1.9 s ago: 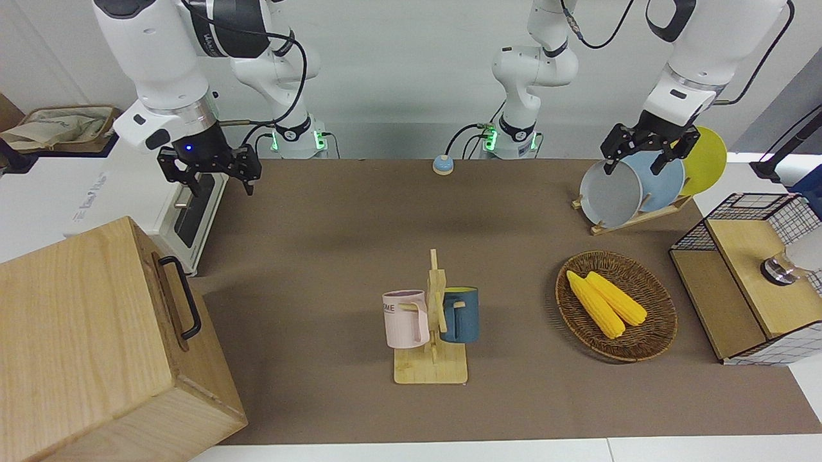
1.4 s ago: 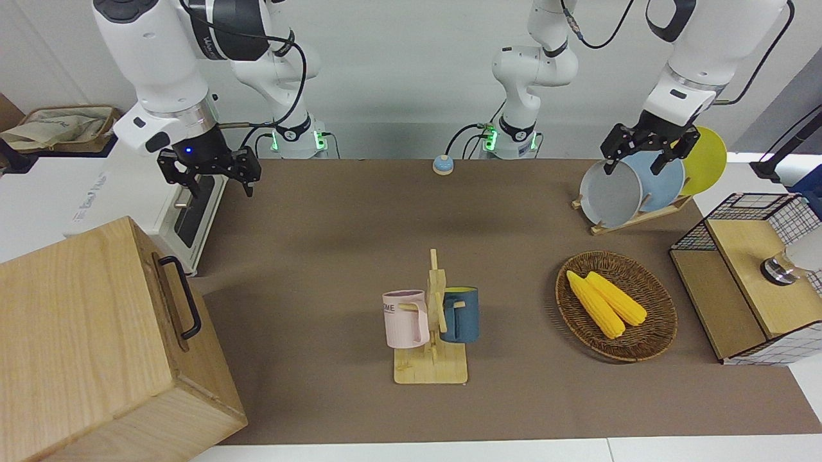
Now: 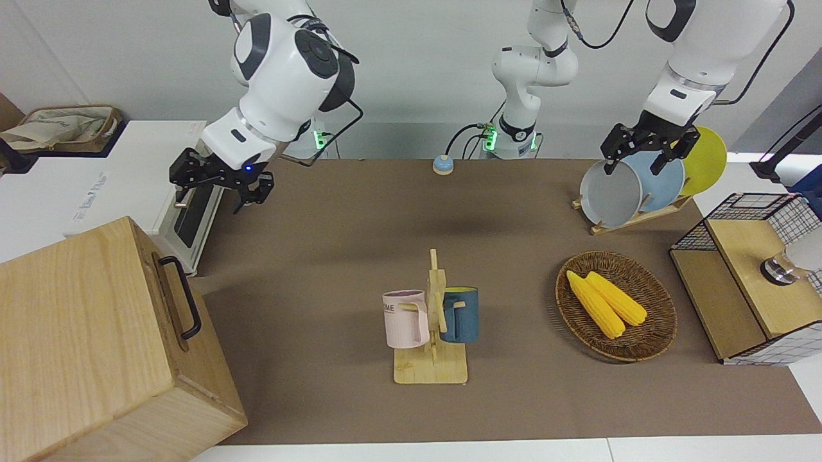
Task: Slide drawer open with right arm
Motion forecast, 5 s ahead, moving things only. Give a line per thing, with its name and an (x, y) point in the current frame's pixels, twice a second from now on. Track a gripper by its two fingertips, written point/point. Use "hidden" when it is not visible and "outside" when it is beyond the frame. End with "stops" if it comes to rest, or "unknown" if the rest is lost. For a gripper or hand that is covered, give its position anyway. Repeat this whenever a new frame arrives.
wooden drawer with black handle: (103, 344) (103, 344) (103, 344) (103, 344) (103, 344) (103, 344) (103, 344) (105, 343) (107, 342) (112, 340) (129, 333)
left gripper: (179, 203)/(235, 213) (181, 223)/(228, 236) (183, 243)/(222, 260) (179, 257)/(212, 277) (175, 270)/(202, 292) (173, 279)/(197, 303) (173, 287)/(194, 310) (176, 290)/(191, 307) (179, 294)/(188, 304) (184, 295)/(189, 300) (203, 287)/(208, 293)

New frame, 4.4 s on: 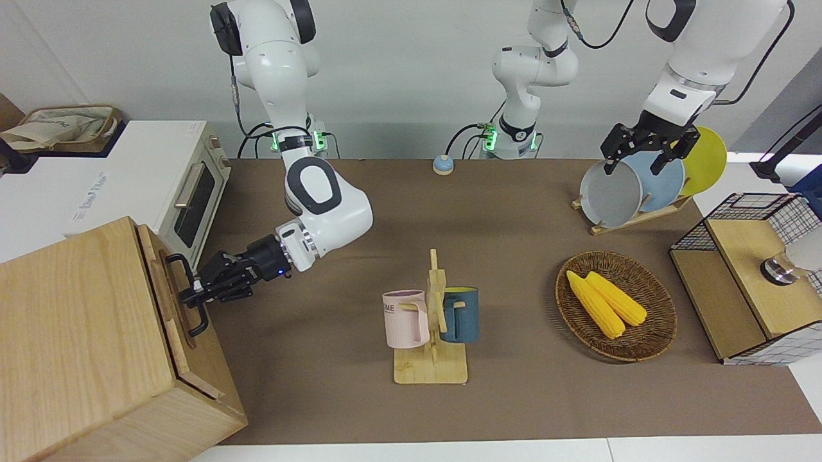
wooden drawer with black handle: (109, 341) (124, 335) (157, 321) (191, 305) (216, 295) (233, 286) (241, 283) stops
small green box: hidden hidden hidden (216, 280) (229, 274) (247, 265) (255, 262) stops
left gripper: (181, 296)/(186, 302) (197, 289)/(202, 296) (232, 274)/(237, 281) (269, 259)/(274, 266) (294, 249)/(299, 255) (313, 240)/(318, 247) (320, 237)/(325, 244) (323, 237)/(328, 244) (326, 226)/(335, 245) (330, 217)/(343, 245) (343, 214)/(356, 243)

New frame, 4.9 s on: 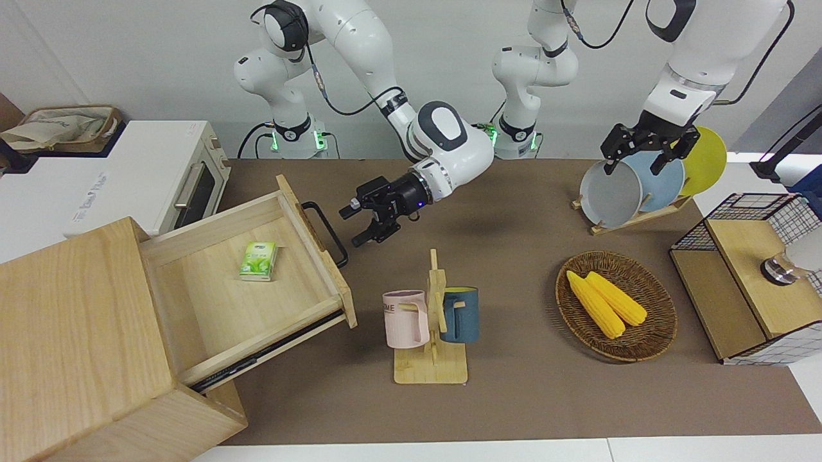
left gripper: (342, 214)/(355, 244) (349, 210)/(368, 237) (331, 197)/(361, 220) (311, 184)/(352, 202) (276, 174)/(323, 186) (237, 166)/(289, 170) (204, 166)/(258, 167) (192, 171)/(246, 172) (193, 181)/(245, 182) stops

